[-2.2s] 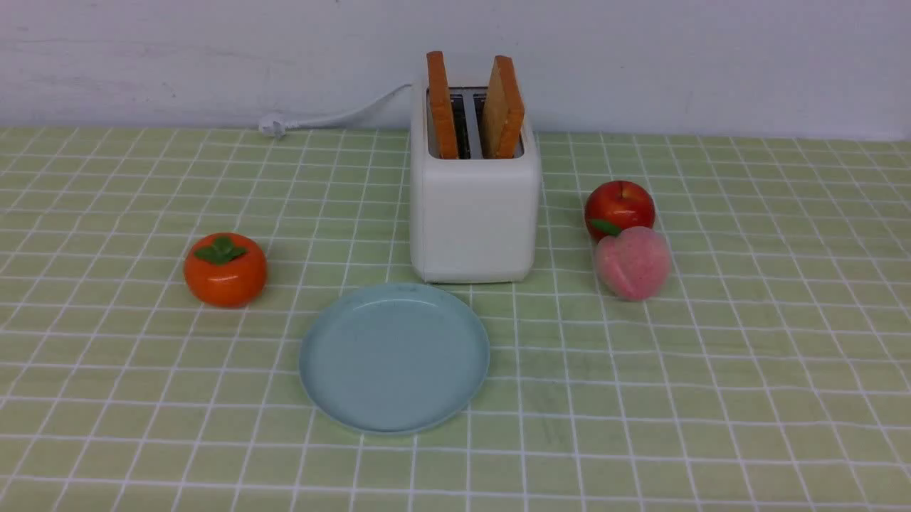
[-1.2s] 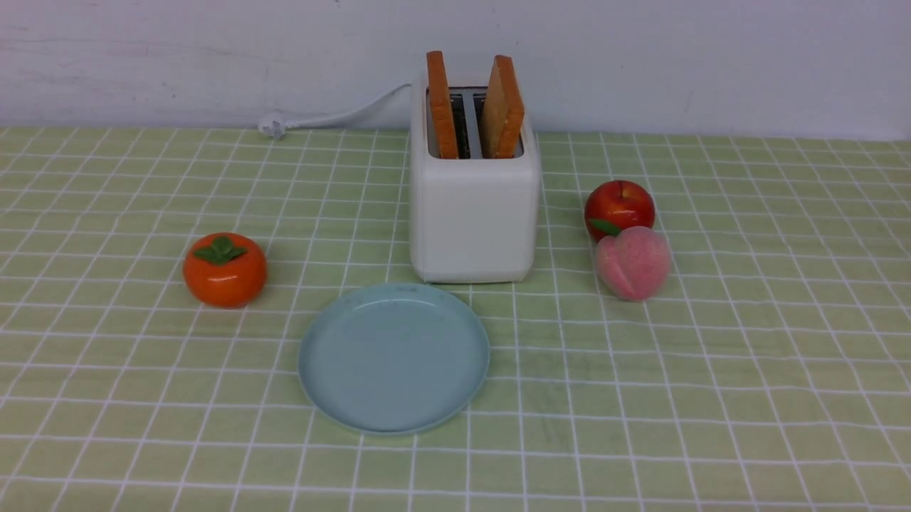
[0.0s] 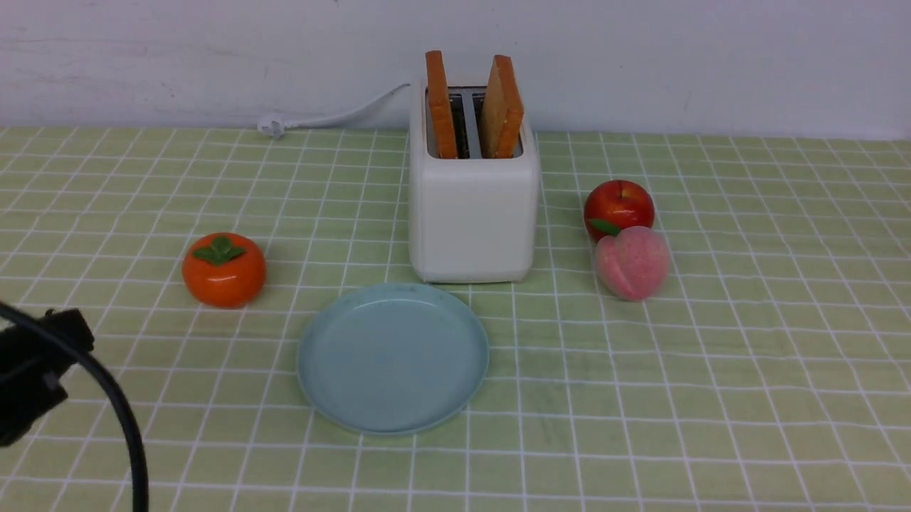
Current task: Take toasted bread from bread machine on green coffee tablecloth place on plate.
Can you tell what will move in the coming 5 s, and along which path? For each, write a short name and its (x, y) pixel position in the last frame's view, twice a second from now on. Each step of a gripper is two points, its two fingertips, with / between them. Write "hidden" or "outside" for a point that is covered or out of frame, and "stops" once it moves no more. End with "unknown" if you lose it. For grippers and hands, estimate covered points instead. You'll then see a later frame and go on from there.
slice of toast: (441, 117) (441, 117) (441, 117) (441, 117) (442, 114) (443, 112) (438, 78) (425, 47) (415, 142) (418, 319) (400, 348)
robot's left gripper: (78, 331)/(78, 331) (90, 189)/(90, 189) (261, 122)/(261, 122) (382, 84)/(418, 92) (424, 83)/(466, 90) (432, 79)/(474, 82) (446, 84)/(457, 84) outside (398, 174)/(411, 171) (406, 292)/(418, 288) (376, 299)/(426, 286)
robot's right gripper: outside outside outside outside outside outside outside outside (903, 380)/(905, 378) (887, 416)/(889, 413) (881, 445)/(883, 441)

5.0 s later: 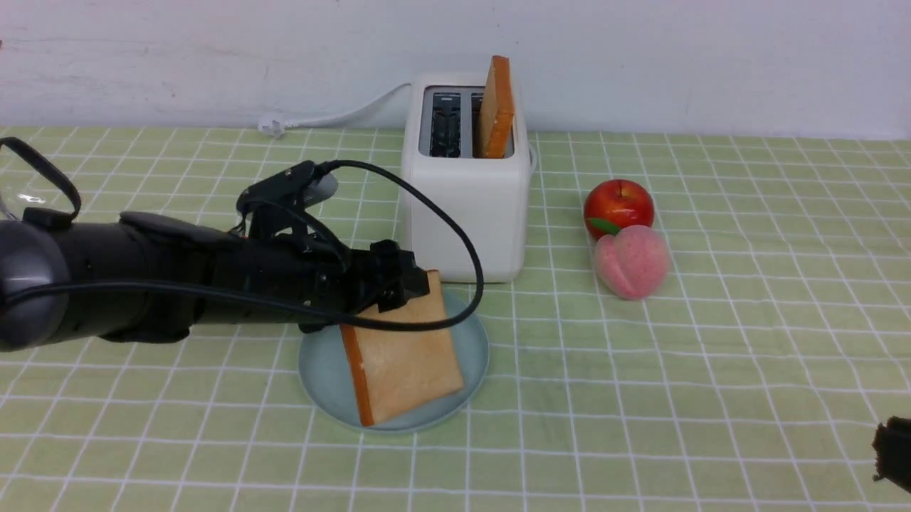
slice of toast: (497, 115) (497, 115) (497, 115) (497, 115) (498, 115) (498, 115) (515, 75) (524, 119) (454, 282) (361, 316) (377, 350)
robot's left gripper: (376, 299)/(426, 286) (327, 234)/(390, 223) (188, 176)/(188, 176) (104, 334)/(104, 334) (105, 334)/(105, 334) (105, 334)/(105, 334) (105, 334)/(105, 334) (116, 354)/(116, 354) (125, 437)/(126, 437) (116, 429)/(118, 430) (115, 428)/(119, 431)
robot's right gripper: (881, 445)/(883, 441) (883, 464)/(887, 458) (816, 376)/(819, 374) (601, 165)/(602, 165) (489, 106)/(534, 106) (485, 113)/(517, 114) (500, 67)/(512, 67) (579, 45)/(594, 45) (425, 255)/(435, 256) (372, 278)/(383, 281) (390, 303)/(433, 305)

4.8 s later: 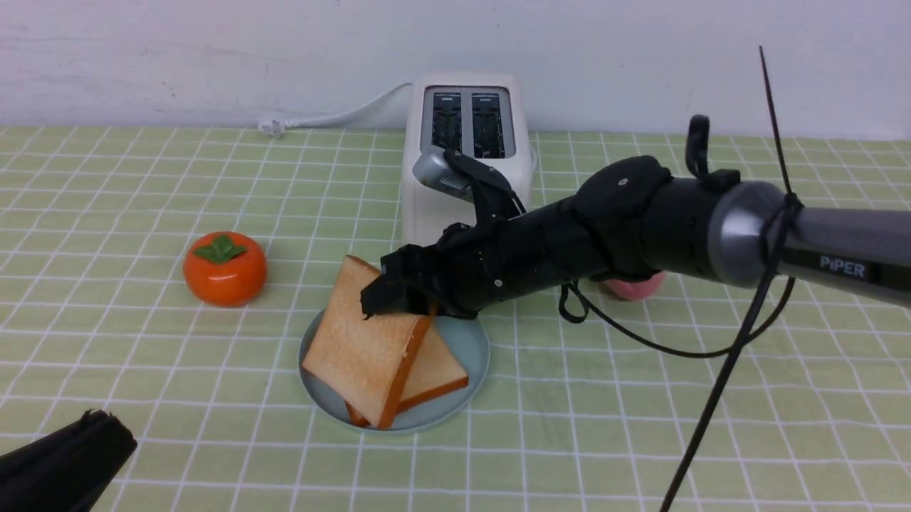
slice of toast: (366, 341) (394, 363) stops
robot's left gripper: (116, 429)/(119, 431) (129, 449)/(134, 451) outside (134, 511)/outside (133, 510)/outside (132, 510)/outside (131, 509)/outside (131, 509)/outside (128, 508)/outside (96, 462)/(96, 462) outside
robot's right gripper: (365, 301)/(393, 307) (504, 263)/(537, 261) (694, 279)/(714, 274) (870, 439)/(890, 429) outside outside outside stops

